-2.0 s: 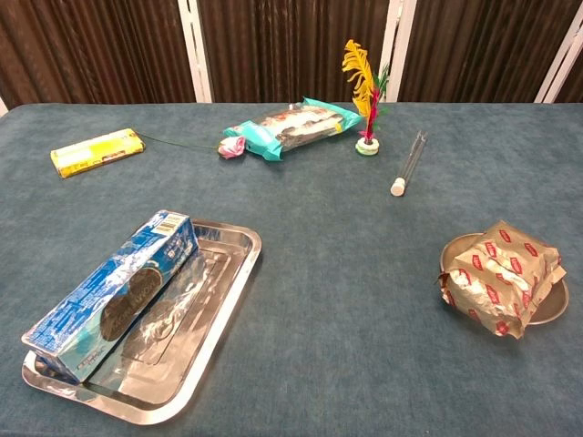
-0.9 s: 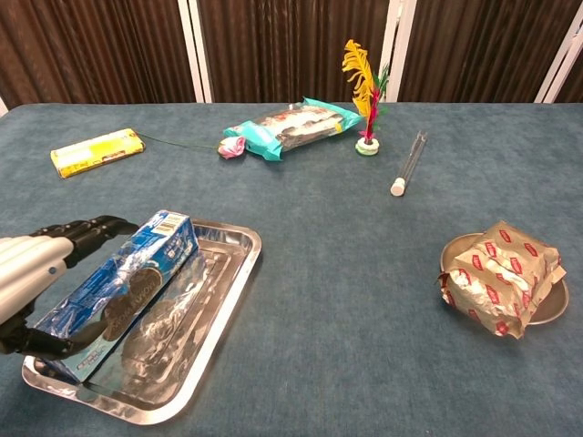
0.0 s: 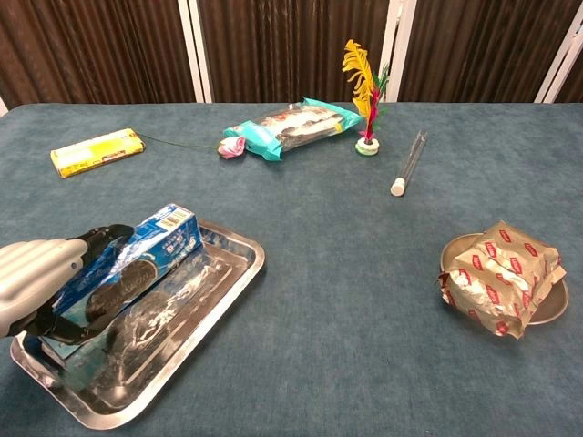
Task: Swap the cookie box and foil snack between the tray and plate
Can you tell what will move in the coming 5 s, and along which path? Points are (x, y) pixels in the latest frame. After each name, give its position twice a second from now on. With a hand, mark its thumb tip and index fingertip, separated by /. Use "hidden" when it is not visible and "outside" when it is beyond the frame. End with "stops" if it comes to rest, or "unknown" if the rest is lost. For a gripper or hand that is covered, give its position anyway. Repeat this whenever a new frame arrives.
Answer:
blue cookie box: (120, 280) (130, 261) (162, 171) (263, 163) (308, 168) (299, 178) stops
gold foil snack packet: (501, 278) (501, 278) (501, 278) (501, 278) (501, 278) (501, 278) (501, 278) (506, 272) (518, 259) (473, 276) (399, 326)
round metal plate: (504, 279) (504, 279) (504, 279) (504, 279) (504, 279) (504, 279) (504, 278) (499, 269) (489, 253) stops
left robot hand: (111, 316)/(130, 233) (117, 292)/(133, 218) (155, 204)/(163, 135) (259, 182)/(270, 130) (316, 175)/(317, 126) (222, 182)/(249, 111) (0, 182)/(16, 109) outside outside outside outside
right robot hand: outside outside outside outside outside outside (572, 296)/(492, 208) (540, 310)/(467, 225) (546, 280)/(496, 227) (507, 292)/(449, 242) (437, 337)/(342, 247)

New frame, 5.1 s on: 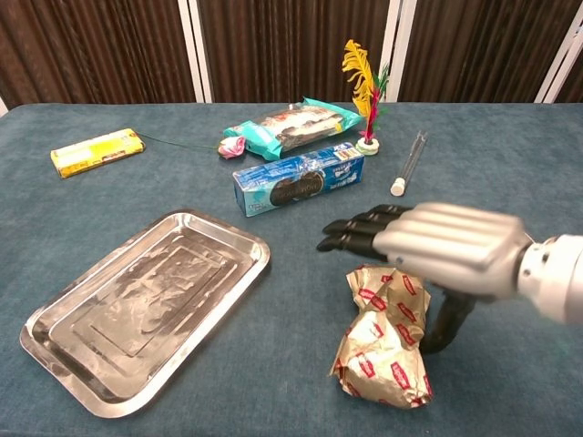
blue cookie box: (299, 178) (299, 178) (299, 178) (299, 178) (312, 169) (433, 159) (504, 189) (501, 226) stops
gold foil snack packet: (383, 337) (396, 338) stops
left robot hand: outside outside outside outside outside outside outside outside outside (121, 331)/(205, 222) (256, 380)/(360, 290)
right robot hand: (423, 348)/(319, 248) (420, 260)/(345, 167) (344, 209)/(297, 135) (300, 210)/(271, 157) (285, 189)/(289, 150) (397, 179)/(404, 135) (475, 207)/(468, 157) (500, 235)/(467, 172) (549, 219)/(496, 119) outside outside

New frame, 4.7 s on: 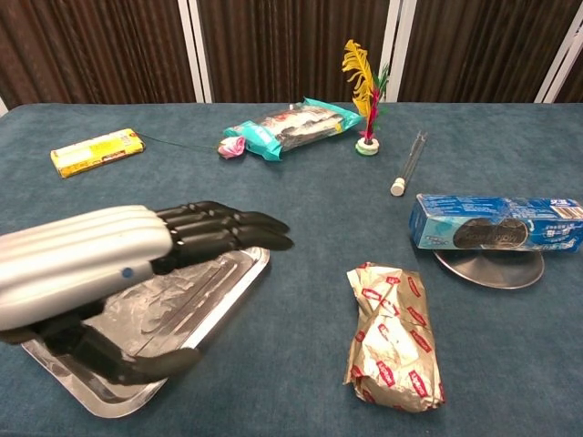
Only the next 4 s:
gold foil snack packet: (394, 338) (394, 338) (394, 338) (400, 336) (394, 333) (333, 297) (235, 246) (182, 262) (179, 277)
left robot hand: (197, 355)/(291, 244) (295, 397)/(406, 320) (334, 381)/(437, 319) (360, 382)/(453, 328) (361, 376)/(433, 332) (315, 327)/(372, 287) (236, 268)/(287, 223) (175, 275)/(235, 217) outside

